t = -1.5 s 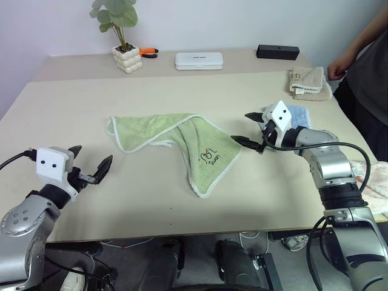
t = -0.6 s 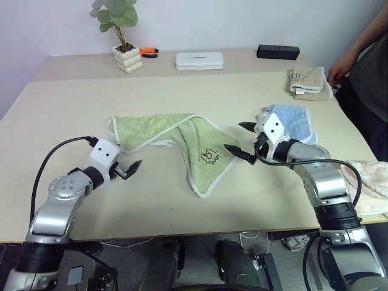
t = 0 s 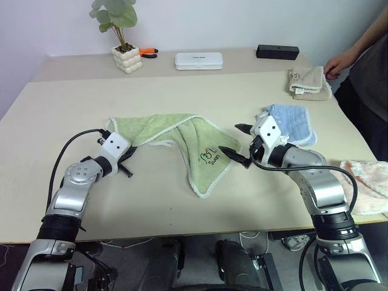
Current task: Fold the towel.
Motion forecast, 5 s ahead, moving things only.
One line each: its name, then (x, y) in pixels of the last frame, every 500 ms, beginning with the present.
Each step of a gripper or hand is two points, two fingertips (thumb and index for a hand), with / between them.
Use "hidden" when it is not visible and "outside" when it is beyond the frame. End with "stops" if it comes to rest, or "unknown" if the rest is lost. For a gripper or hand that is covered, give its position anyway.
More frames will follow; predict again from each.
green towel: (181, 142) (182, 134) (183, 125) (173, 98) (168, 127) (162, 156) stops
beige towel: (310, 84) (310, 84) (310, 84) (310, 84) (310, 84) (311, 84) (313, 88) (312, 90) (314, 92) (310, 91) (309, 91)
left gripper: (128, 142)/(137, 146) (120, 127)/(126, 130) (111, 111)/(115, 113) (89, 81)/(90, 82) (83, 132)/(85, 134) (78, 184)/(79, 186) (85, 163)/(87, 165) (81, 150)/(96, 158) (73, 142)/(95, 146) (155, 152)/(171, 166) (169, 154)/(184, 171)
right gripper: (235, 126)/(218, 147) (241, 110)/(231, 124) (248, 95)/(243, 102) (256, 63)/(254, 66) (252, 107)/(251, 111) (248, 151)/(247, 155) (237, 141)/(235, 145) (234, 126)/(227, 140) (254, 133)/(239, 149) (235, 160)/(231, 165) (218, 158)/(217, 159)
hand on the left: (327, 75)/(324, 76) (326, 73)/(321, 72) (324, 71)/(318, 69) (323, 70)/(316, 67) (327, 72)/(319, 69) (331, 75)/(321, 70) (324, 75)/(320, 76) (315, 83)/(310, 81) (314, 87)/(309, 83) (315, 85)/(312, 83) (321, 84)/(315, 82)

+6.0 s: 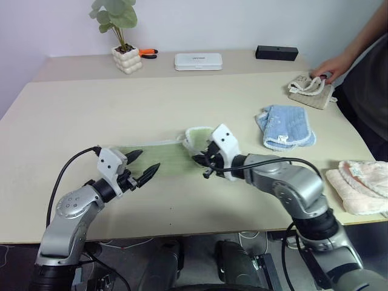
green towel: (164, 156) (163, 156) (162, 157) (162, 158) (161, 158) (155, 159) (149, 160) (146, 160) (146, 161) (146, 163) (150, 160)
beige towel: (312, 92) (334, 62) (348, 46) (346, 56) (345, 56) (344, 56) (342, 56) stops
left gripper: (143, 150)/(161, 163) (140, 152)/(158, 165) (132, 156)/(152, 167) (112, 170)/(132, 173) (121, 165)/(123, 168) (135, 164)/(137, 166) (148, 163)/(151, 165) (149, 161)/(152, 162) (124, 148)/(126, 150) (137, 161)/(138, 163) (135, 158)/(137, 160)
right gripper: (193, 156)/(192, 158) (196, 144)/(195, 146) (193, 139)/(190, 144) (187, 130)/(180, 147) (172, 136)/(167, 169) (175, 138)/(170, 171) (179, 140)/(173, 173) (179, 142)/(174, 168) (168, 149)/(167, 152) (163, 163)/(162, 168) (171, 151)/(167, 170)
hand on the left: (324, 82)/(312, 76) (346, 36)/(334, 37) (366, 6)/(353, 11) (377, 12)/(364, 18) (380, 13)/(371, 16) (376, 14)/(368, 18) (373, 16)/(365, 20) (375, 16)/(368, 20) (380, 12)/(370, 16) (382, 16)/(372, 20) (381, 19)/(371, 22)
hand on the right: outside outside (377, 3)/(373, 11) outside outside outside (383, 8)/(379, 18) (380, 17)/(370, 27) outside outside outside

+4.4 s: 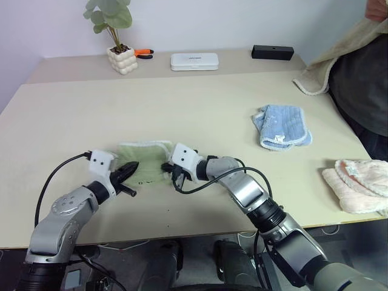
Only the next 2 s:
green towel: (145, 163) (149, 161) (153, 159) (36, 174) (4, 187)
beige towel: (339, 55) (340, 55) (341, 55) (343, 59) (344, 71)
left gripper: (137, 161)/(139, 163) (135, 159)/(137, 161) (134, 156)/(135, 158) (28, 181)/(29, 185) outside
right gripper: (162, 165)/(161, 167) (169, 153)/(166, 170) (177, 142)/(171, 172) (177, 140)/(172, 173) (178, 141)/(175, 173)
hand on the left: (382, 16)/(373, 19) (381, 19)/(371, 22) (380, 21)/(369, 24) (377, 25)/(363, 21) outside

